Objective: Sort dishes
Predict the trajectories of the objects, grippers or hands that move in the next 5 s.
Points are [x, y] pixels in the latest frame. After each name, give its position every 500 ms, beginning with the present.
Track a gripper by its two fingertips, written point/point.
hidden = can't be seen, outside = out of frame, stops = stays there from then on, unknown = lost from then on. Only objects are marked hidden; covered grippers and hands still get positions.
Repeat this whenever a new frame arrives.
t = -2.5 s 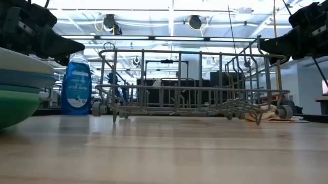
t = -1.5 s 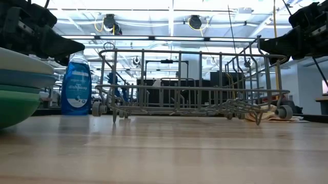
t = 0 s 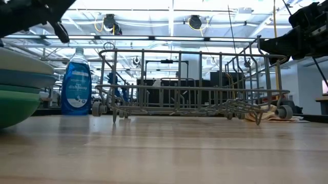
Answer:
white plate: [13, 64] [13, 64] [13, 64] [13, 64] [13, 64] [13, 64] [13, 66] [21, 64] [30, 62] [36, 60] [36, 60]
blue plate: [14, 81] [14, 81] [14, 81] [14, 81] [14, 81] [14, 81] [13, 82] [19, 80] [26, 77] [31, 75] [31, 75]
teal plate: [7, 93] [7, 93] [7, 93] [7, 93] [7, 93] [7, 93] [7, 94] [12, 92] [19, 89] [24, 87] [24, 87]
green plate: [7, 108] [7, 108] [7, 108] [7, 108] [7, 108] [7, 108] [7, 108] [12, 108] [19, 108] [23, 108] [23, 108]
robot's left gripper: outside outside outside [56, 14]/[28, 1] [59, 55]/[28, 52] [60, 74]/[30, 72] [62, 78]/[33, 76] [51, 87]/[47, 87] [74, 80]/[73, 80] [86, 42]/[74, 40] [73, 50]/[59, 48]

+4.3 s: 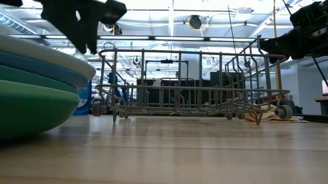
white plate: [36, 60] [36, 60] [36, 60] [36, 60] [34, 61] [37, 64] [39, 67] [39, 69] [35, 71] [34, 74] [34, 74]
blue plate: [31, 75] [31, 75] [31, 75] [31, 75] [31, 75] [34, 70] [37, 66] [37, 66] [37, 74] [39, 80] [39, 79]
teal plate: [24, 87] [24, 87] [24, 87] [24, 87] [24, 87] [27, 77] [31, 66] [31, 67] [29, 79] stops
green plate: [23, 108] [23, 108] [23, 108] [23, 108] [23, 108] [26, 99] [29, 89] [29, 93] [27, 107] stops
robot's left gripper: [95, 51]/[86, 51] [65, 29]/[48, 24] [74, 75]/[56, 75] [75, 81]/[56, 77] [80, 85]/[62, 81] [76, 85]/[57, 80] [79, 100]/[63, 100] [78, 100]/[78, 100] [85, 87]/[84, 87] [92, 68]/[92, 68] [49, 52]/[39, 50]

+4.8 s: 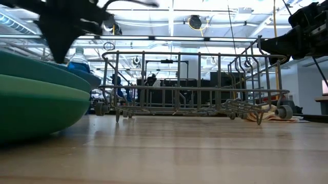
white plate: [34, 74] [33, 74] [32, 74] [32, 73] [33, 68] [33, 64] [30, 67] [35, 64] [52, 52] [68, 45] [98, 38]
blue plate: [39, 79] [39, 79] [39, 79] [39, 78] [37, 72] [36, 69] [34, 75] [34, 79] [36, 79] stops
robot's left gripper: [59, 63]/[57, 62] [30, 42]/[20, 36] outside outside outside outside outside [8, 64]/[8, 64] [44, 39]/[44, 39] [66, 30]/[66, 30] [92, 14]/[92, 14]

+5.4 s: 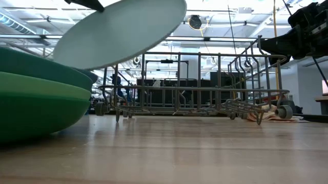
white plate: [120, 32] [129, 39] [143, 63] [150, 75] [150, 75] [150, 72] [150, 55] [146, 22] [130, 31] [120, 40] [115, 50]
gray wire dish rack: [192, 85] [192, 85] [192, 85] [192, 85] [192, 85] [191, 85] [190, 85] [187, 85] [187, 85] [187, 85] [180, 85]
robot's left gripper: [105, 10]/[105, 10] [118, 8]/[118, 8] [133, 20]/[133, 20] [118, 32]/[115, 33] [112, 52]/[100, 57] [119, 71]/[110, 79] [118, 56]/[117, 56] [133, 3]/[133, 3] [124, 7]/[125, 6] [117, 16]/[118, 16] [114, 31]/[114, 31]
robot's right gripper: [257, 44]/[257, 45] [257, 44]/[257, 45] [257, 44]/[257, 45] [257, 44]/[257, 45] [257, 44]/[257, 45] [257, 44]/[257, 45] [257, 44]/[257, 45] [257, 45]/[257, 45] [257, 44]/[257, 45] [257, 41]/[257, 41] [257, 38]/[257, 38]

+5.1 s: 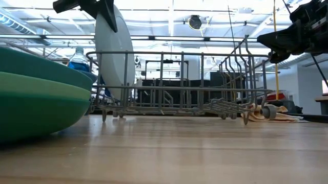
white plate: [115, 52] [113, 54] [111, 54] [110, 55] [108, 56] [107, 57] [107, 57] [105, 58] stops
robot's left gripper: [114, 33]/[115, 33] [112, 35]/[115, 34] [108, 35]/[115, 32] [102, 30]/[108, 28] [101, 28]/[108, 26] [93, 29]/[110, 23] [91, 15]/[107, 8] [90, 8]/outside outside outside outside

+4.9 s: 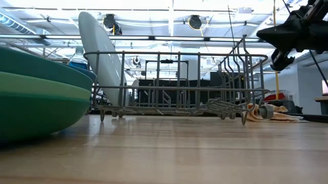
blue plate: [36, 79] [36, 79] [36, 79] [36, 79] [36, 79] [39, 77] [32, 72] [18, 64] [31, 67] hidden hidden
robot's right gripper: [256, 33]/[256, 34] [258, 27]/[257, 28] [257, 27]/[257, 28] [259, 18]/[259, 18] [259, 21]/[259, 21] stops

